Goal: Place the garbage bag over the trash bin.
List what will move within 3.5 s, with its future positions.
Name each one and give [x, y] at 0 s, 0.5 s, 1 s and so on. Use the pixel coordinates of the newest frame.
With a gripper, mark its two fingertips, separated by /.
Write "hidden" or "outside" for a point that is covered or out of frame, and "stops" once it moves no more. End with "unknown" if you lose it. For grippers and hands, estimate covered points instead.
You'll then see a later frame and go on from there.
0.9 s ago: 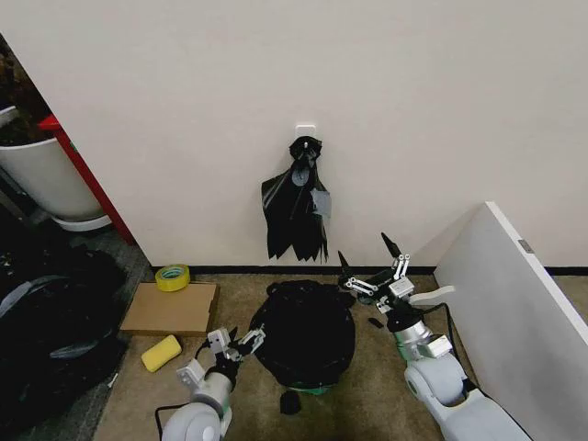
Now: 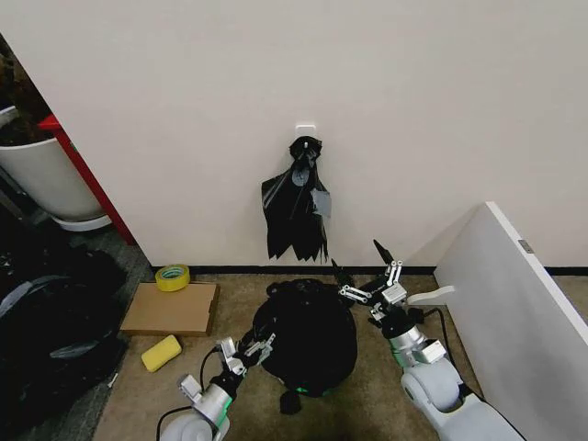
robot's left gripper: [259, 327]/[278, 325] [254, 328]/[268, 334] [246, 316]/[252, 327] [246, 316]/[246, 334] [216, 250]/[250, 257] [154, 262]/[198, 253] [160, 267]/[206, 260] [155, 258]/[200, 250]
robot's right gripper: [373, 242]/[337, 261] [367, 246]/[332, 265] [365, 248]/[330, 268] [362, 251]/[328, 270] [393, 239]/[356, 251] [438, 246]/[397, 249] [448, 259]/[405, 261] [450, 263]/[409, 264]

